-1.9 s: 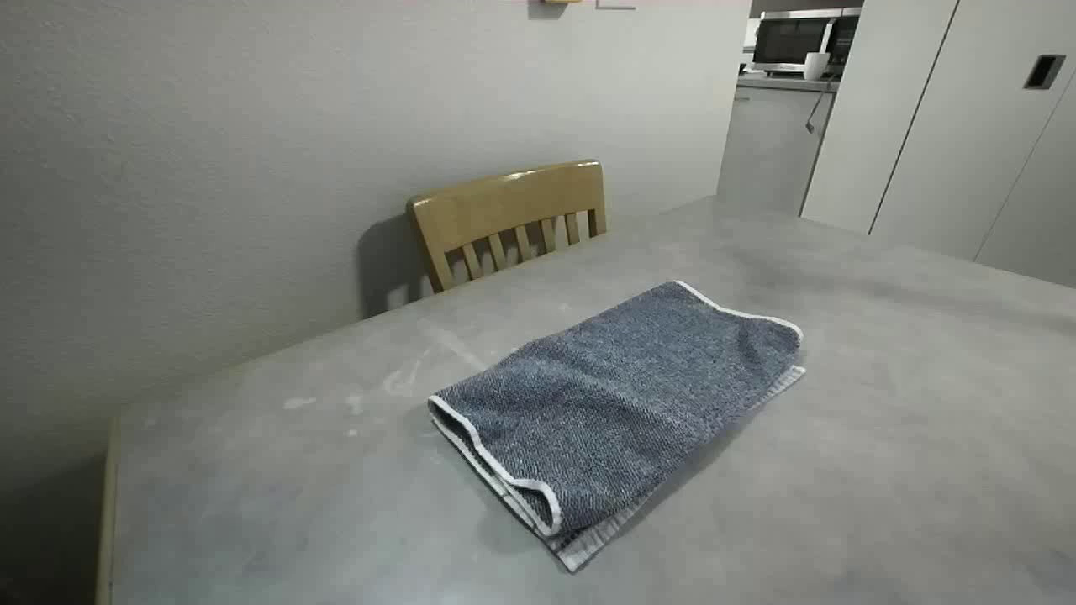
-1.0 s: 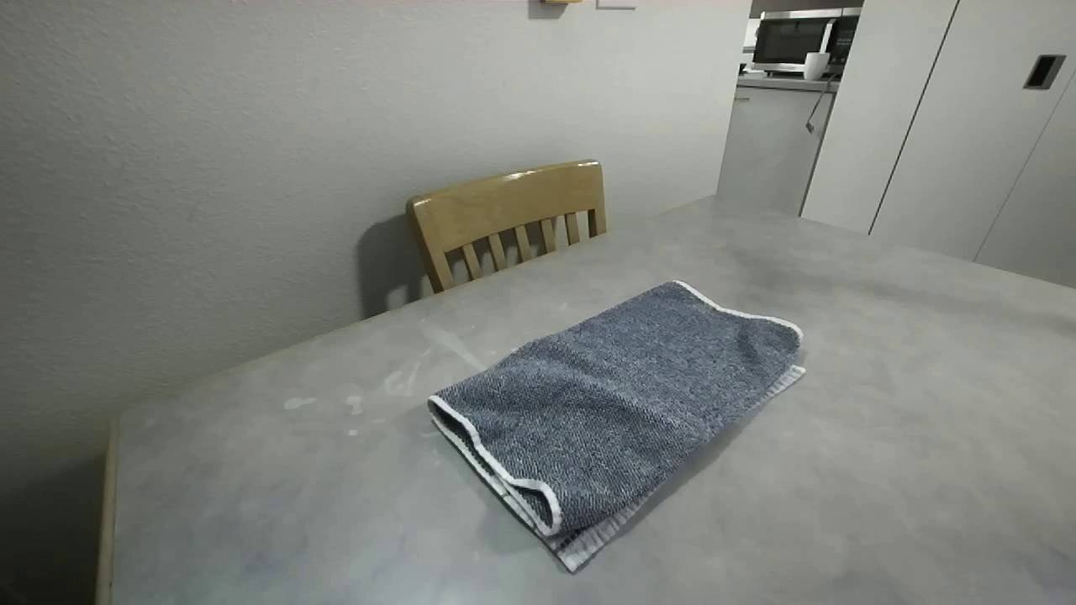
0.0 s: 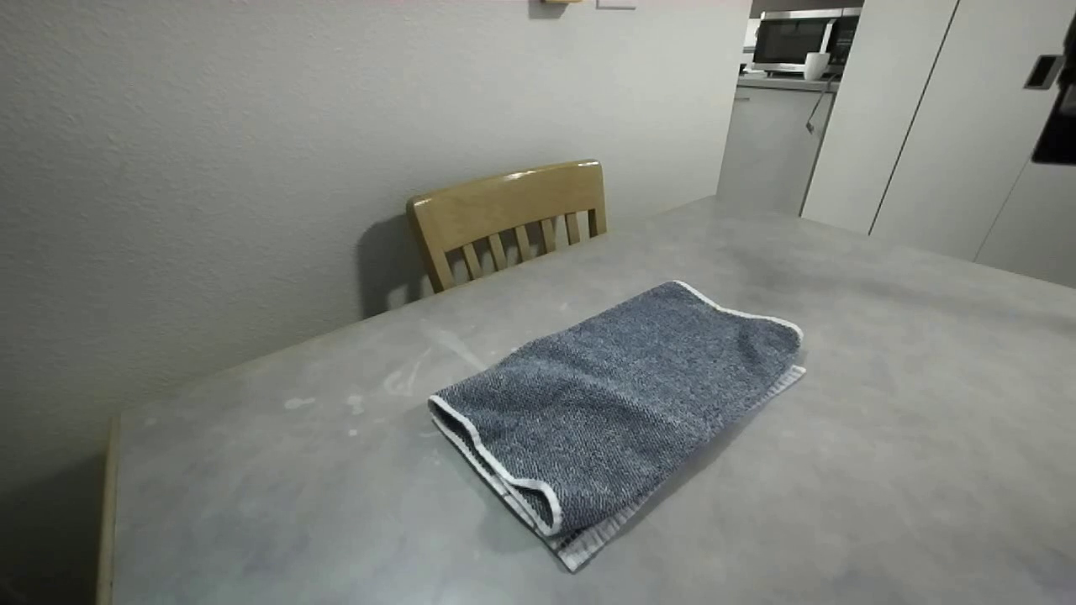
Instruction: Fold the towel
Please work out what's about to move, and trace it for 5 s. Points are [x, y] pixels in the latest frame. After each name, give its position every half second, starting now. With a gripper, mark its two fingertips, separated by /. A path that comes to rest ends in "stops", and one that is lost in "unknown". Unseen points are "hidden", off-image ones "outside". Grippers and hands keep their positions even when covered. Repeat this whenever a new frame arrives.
gripper: [1055, 144]/[1058, 153] [1007, 148]/[1001, 159] [855, 223]/[841, 249] [812, 266]/[799, 300] [744, 289]/[692, 312] [671, 381]/[606, 423] [669, 368]/[603, 407] [652, 399]/[598, 457] [611, 440]/[564, 519] [601, 445]/[552, 524] [597, 465]/[556, 555]

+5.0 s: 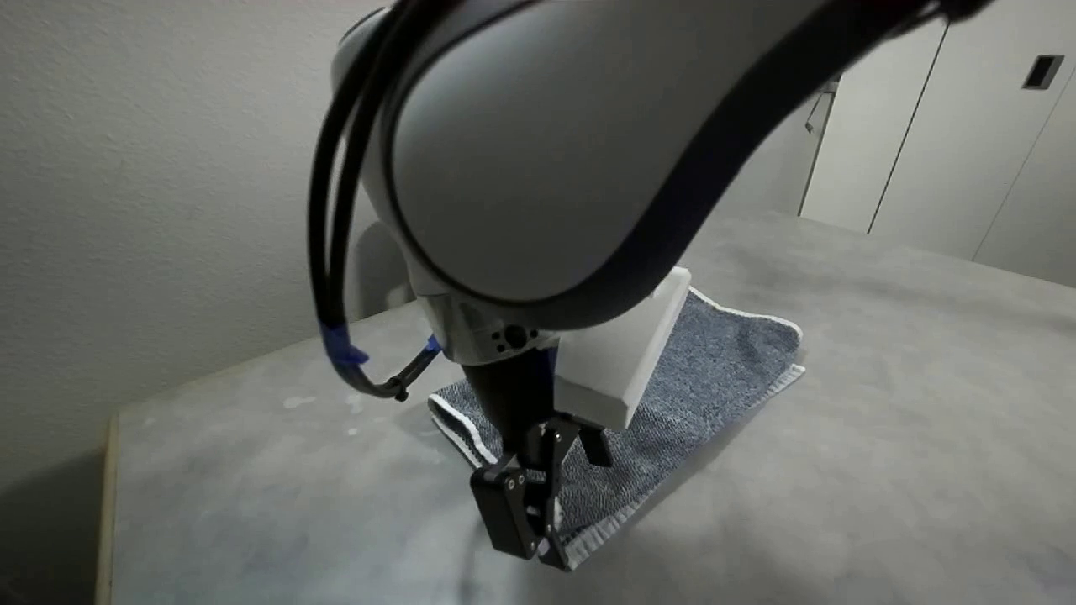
gripper: [597, 465]/[556, 555] [559, 449]/[526, 545] [541, 421]/[504, 506] [534, 428]/[493, 512] [506, 412]/[444, 482] [506, 431]/[429, 494] [518, 445]/[430, 499] [538, 415]/[462, 473] [543, 407]/[493, 479] [527, 419]/[476, 494] [514, 413]/[453, 486]

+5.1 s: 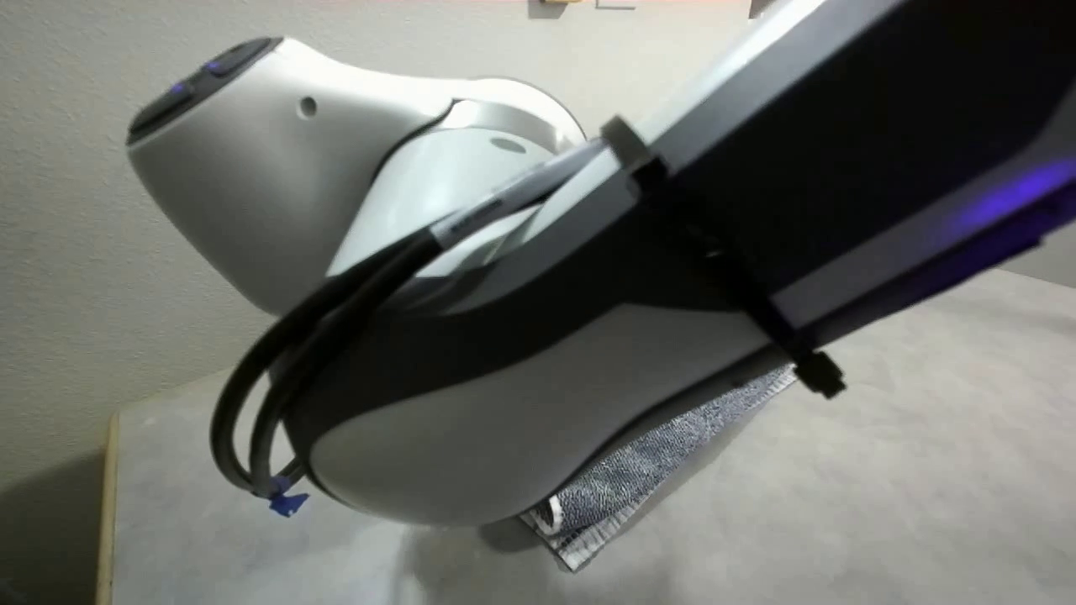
blue-gray towel: [615, 408] [615, 408] [615, 408] [615, 408] [615, 408] [600, 414] [589, 418] [586, 419] [595, 409] [608, 397] [615, 392]
gripper: [515, 412]/[453, 484] [524, 404]/[465, 473] [530, 403]/[471, 471] [530, 403]/[478, 463] [516, 425]/[494, 449] [471, 455]/[468, 459] [461, 456]/[458, 460] [460, 456]/[458, 459] [464, 424]/[462, 428] [488, 392]/[486, 396] [533, 357]/[532, 360]

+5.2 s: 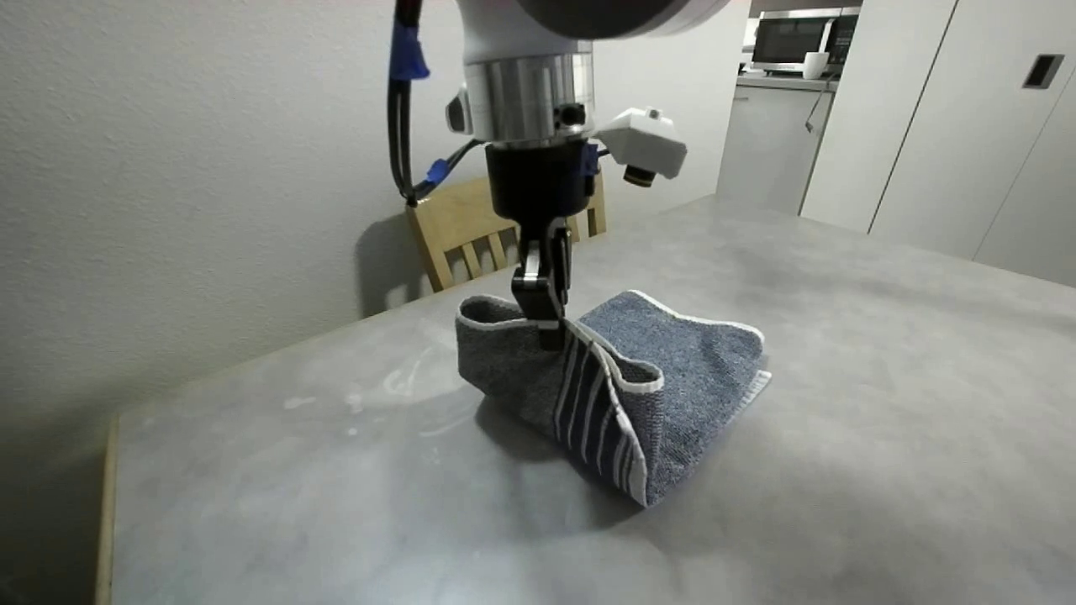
gripper: [552, 342]/[551, 345] [587, 316]/[587, 318] [598, 316]/[598, 318] [599, 316]/[598, 319] [599, 316]/[599, 319] [598, 315]/[597, 323] [589, 293]/[570, 322] [600, 282]/[554, 312] [607, 286]/[554, 307] [618, 300]/[569, 314] [625, 327]/[578, 338]

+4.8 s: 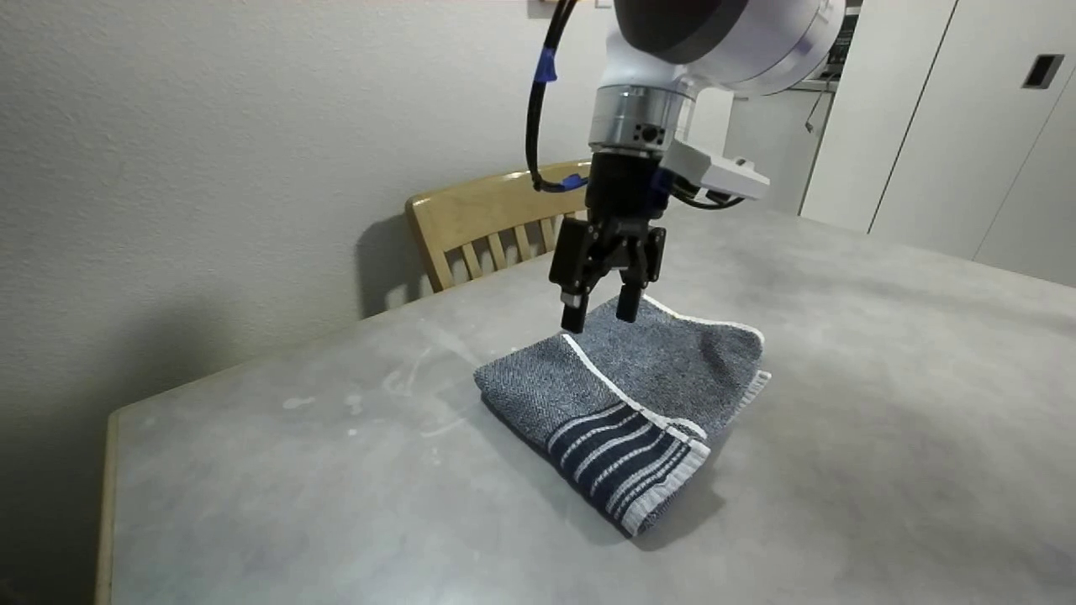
gripper: [623, 319]/[576, 330] [635, 326]/[592, 340] [678, 288]/[644, 313] [689, 269]/[658, 296] [695, 265]/[666, 293] [670, 261]/[634, 287] [667, 282]/[625, 304] [676, 293]/[633, 310] [682, 303]/[644, 313] [678, 320]/[642, 330] [676, 322]/[642, 331]

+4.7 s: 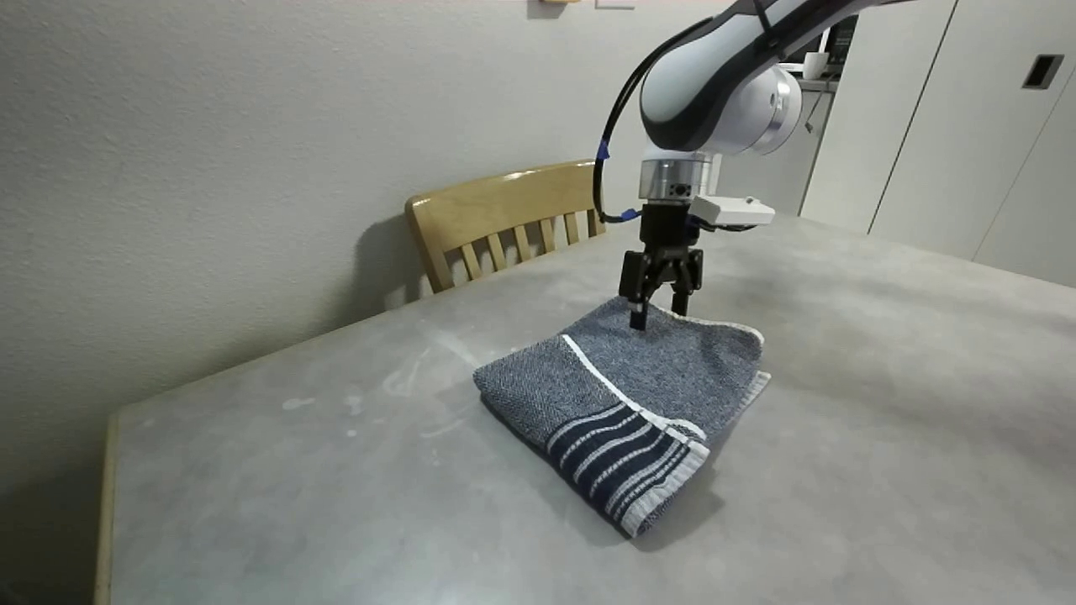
blue-gray towel: [624, 403] [624, 403] [622, 407] [617, 411] [605, 399] [597, 384] [587, 374] [576, 365] [564, 375] [553, 385] [546, 389]
gripper: [677, 321]/[641, 331] [672, 323]/[644, 330] [661, 331]/[653, 333] [650, 338]/[646, 339] [626, 321]/[622, 322] [619, 299]/[614, 299] [603, 280]/[597, 281] [585, 276]/[579, 277] [567, 299]/[561, 300] [547, 311]/[541, 313] [542, 316]/[536, 318]

